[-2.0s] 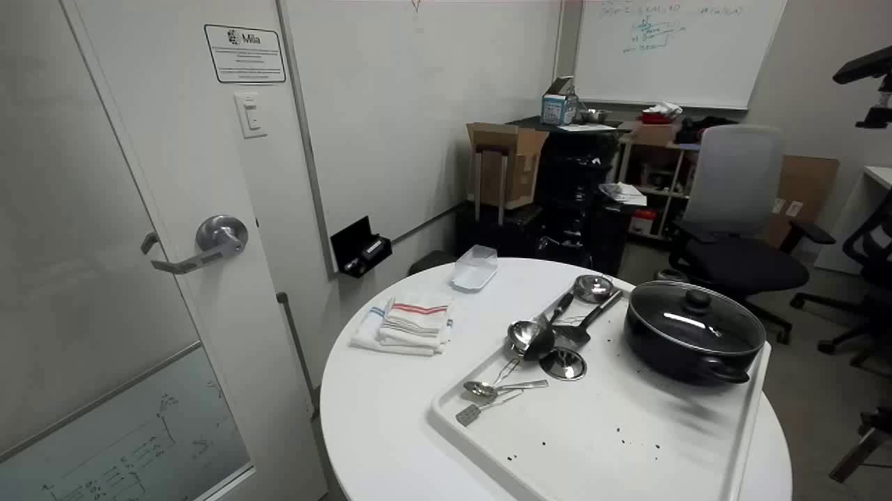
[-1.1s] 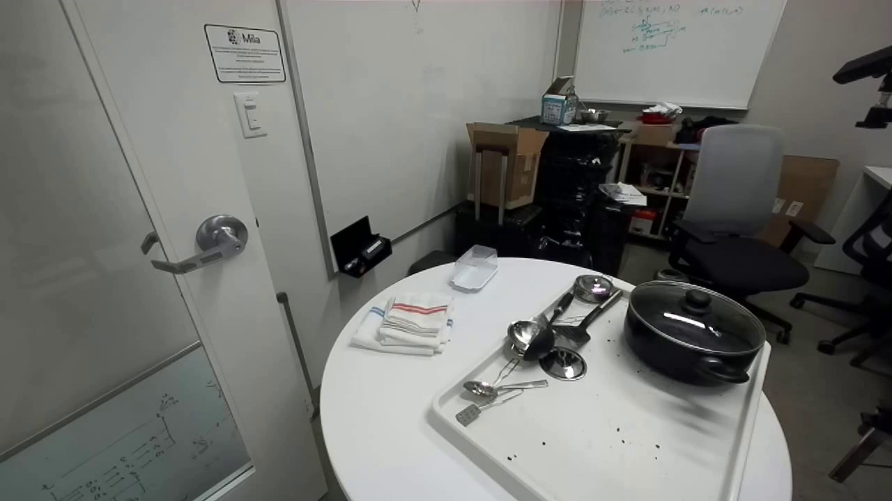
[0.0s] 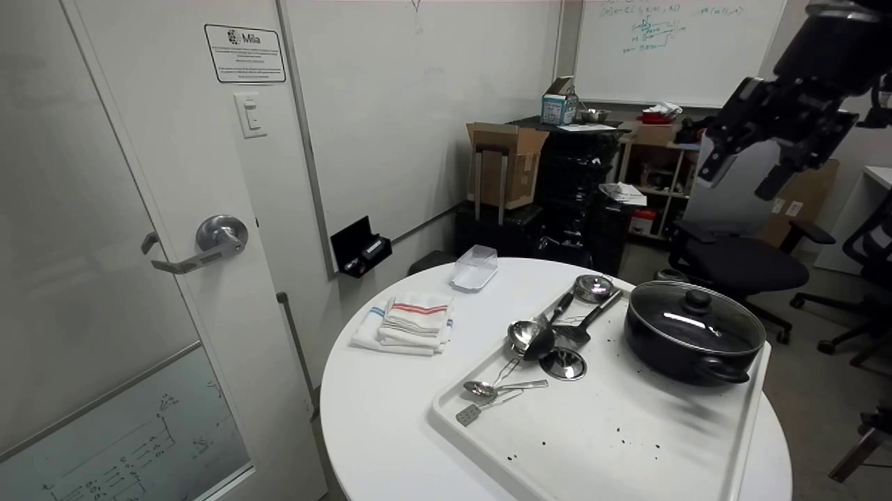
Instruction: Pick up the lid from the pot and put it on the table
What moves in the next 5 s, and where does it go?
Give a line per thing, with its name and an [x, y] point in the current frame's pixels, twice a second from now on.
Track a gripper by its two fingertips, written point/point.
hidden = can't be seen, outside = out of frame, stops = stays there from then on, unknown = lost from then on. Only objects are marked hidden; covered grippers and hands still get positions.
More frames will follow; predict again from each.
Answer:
gripper: [756, 196]/[702, 185] [733, 231]/[670, 214] [730, 249]/[671, 230] [730, 275]/[680, 253] [716, 291]/[674, 268] [700, 294]/[663, 272] [707, 306]/[672, 284] [714, 313]/[682, 292] [704, 306]/[686, 293] [702, 306]/[685, 293] [702, 298]/[685, 285]

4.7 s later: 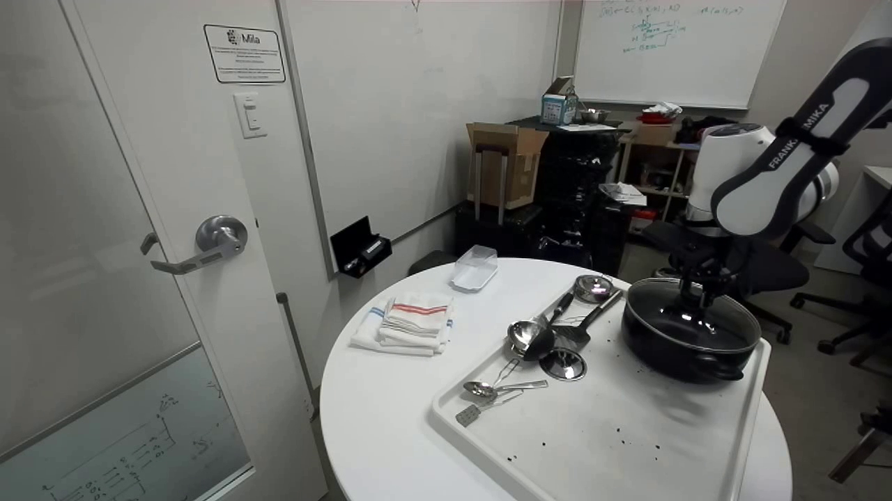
glass lid with black knob: [693, 313] [696, 300] [699, 287] [683, 284] [659, 287] [638, 299] [625, 321] [625, 356] [624, 388] [613, 409] [595, 423]
gripper: [702, 305]/[685, 293] [705, 291]/[688, 278] [710, 278]/[693, 264] [695, 275]/[675, 261] [671, 275]/[649, 262] [650, 282]/[624, 271] [637, 304]/[609, 295] [635, 333]/[605, 329] [639, 366]/[611, 369] [621, 385]/[597, 391] [603, 404]/[582, 412]

